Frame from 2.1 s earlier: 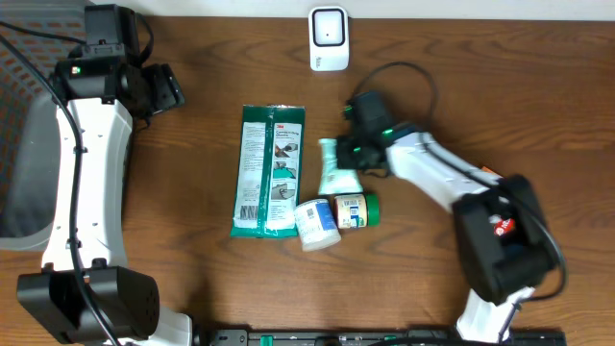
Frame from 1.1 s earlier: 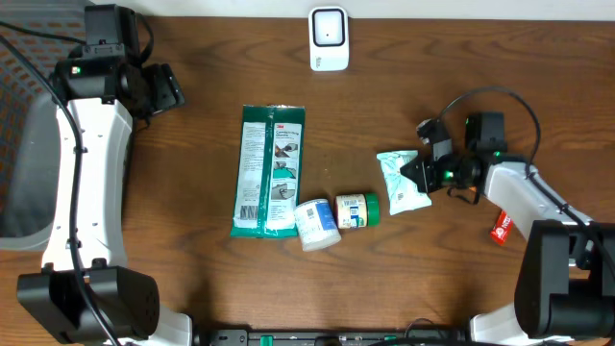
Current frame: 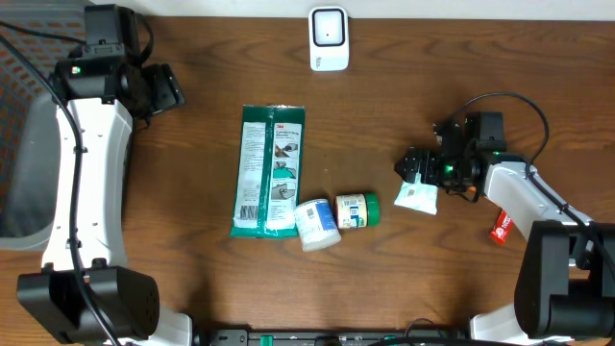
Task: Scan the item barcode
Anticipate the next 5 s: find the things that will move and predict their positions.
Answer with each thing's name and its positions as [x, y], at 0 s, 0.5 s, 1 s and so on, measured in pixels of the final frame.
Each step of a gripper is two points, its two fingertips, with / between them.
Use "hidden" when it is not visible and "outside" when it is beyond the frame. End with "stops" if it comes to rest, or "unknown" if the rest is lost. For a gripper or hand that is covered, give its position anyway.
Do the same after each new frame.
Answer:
mint green wipes packet: [419, 185] [418, 185] [416, 183] [417, 183] [416, 182] [416, 177] [418, 172] [414, 190] [397, 198] [378, 197] [363, 197]
robot's right gripper: [397, 167]/[432, 174] [406, 175]/[444, 185] [404, 173]/[432, 181] [413, 173]/[442, 180] [414, 169]/[429, 173] [415, 172]/[415, 172] [419, 161]/[419, 161] [414, 179]/[415, 179] [399, 186]/[399, 186] [379, 187]/[379, 187] [363, 183]/[363, 183]

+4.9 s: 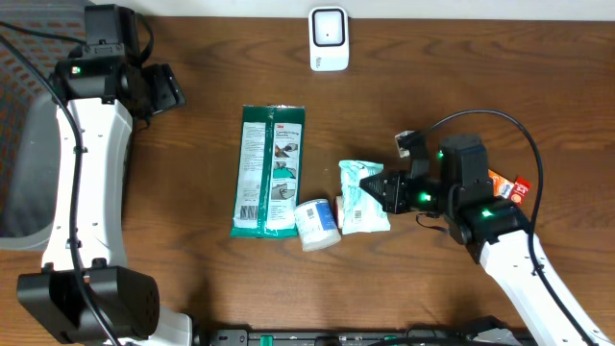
mint green wipes packet: [363, 197] [363, 196] [363, 195] [373, 189] [381, 181] [380, 178] [365, 134] [349, 90] [334, 46] [332, 27] [321, 18]
robot's right gripper: [363, 183]/[363, 183] [364, 182]/[364, 182] [364, 182]/[364, 182] [374, 176]/[375, 176] [380, 167]/[380, 167] [378, 164]/[378, 164] [392, 149]/[392, 149] [395, 82]/[395, 82] [340, 28]/[341, 27] outside outside

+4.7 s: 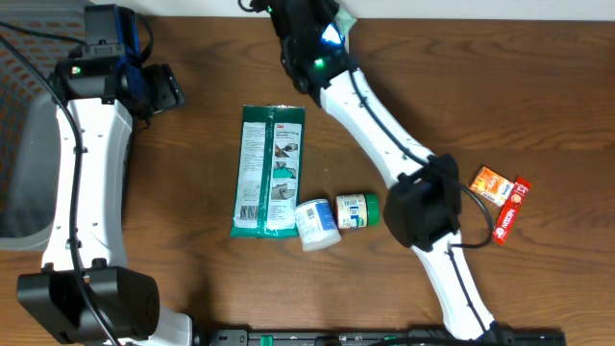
mint green wipes packet: [331, 19] [315, 17] [310, 15] [312, 12] [315, 10] [312, 12] [305, 18] [306, 18] [353, 39] [425, 81] [492, 140]
robot's right gripper: outside [302, 11]/[303, 11] [305, 10]/[305, 10] [304, 6]/[304, 6] [304, 8]/[304, 8] [306, 15]/[306, 15] [296, 23]/[296, 23] [294, 5]/[294, 5] [339, 2]/[339, 2] [429, 82]/[429, 82] [497, 131]/[497, 131]

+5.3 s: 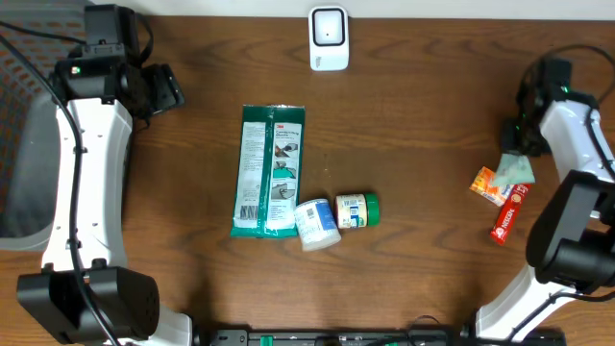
mint green wipes packet: [514, 161] [534, 172] [530, 176] [526, 170] stops
robot's right gripper: [522, 152]/[522, 152] [507, 154]/[554, 162] [517, 158]/[549, 164] [504, 143]/[551, 154] [457, 142]/[491, 159] [387, 153]/[418, 162] [336, 186]/[376, 186] [329, 205]/[371, 197] [334, 198]/[377, 188] [331, 187]/[373, 178] [357, 149]/[393, 158]

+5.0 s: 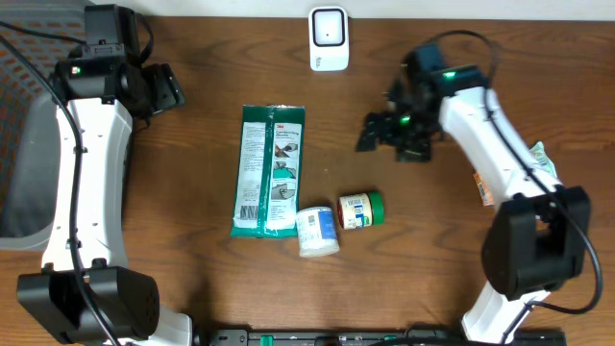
robot's right gripper: [362, 148]/[397, 160] [380, 181]/[412, 214] [368, 186]/[393, 222] [354, 190]/[380, 224] [356, 191]/[383, 224] [350, 194]/[378, 228] [348, 191]/[380, 219] [351, 206]/[379, 239] [346, 199]/[376, 229] [341, 192]/[374, 216] [343, 188]/[371, 207]

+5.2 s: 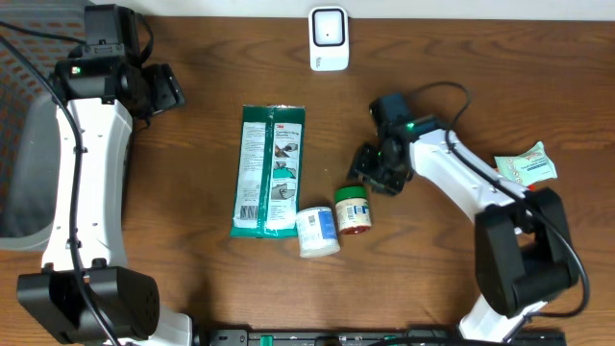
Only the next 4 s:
small jar with green lid: [353, 210] [353, 210] [353, 210] [355, 211] [361, 212] [365, 212] [363, 209] stops
robot's right gripper: [348, 175]/[369, 186] [332, 170]/[368, 174] [318, 190]/[353, 174] [330, 202]/[361, 182] [341, 203]/[368, 183] [346, 198]/[377, 185] [359, 157]/[402, 168] [355, 176]/[389, 206] [358, 177]/[385, 208]

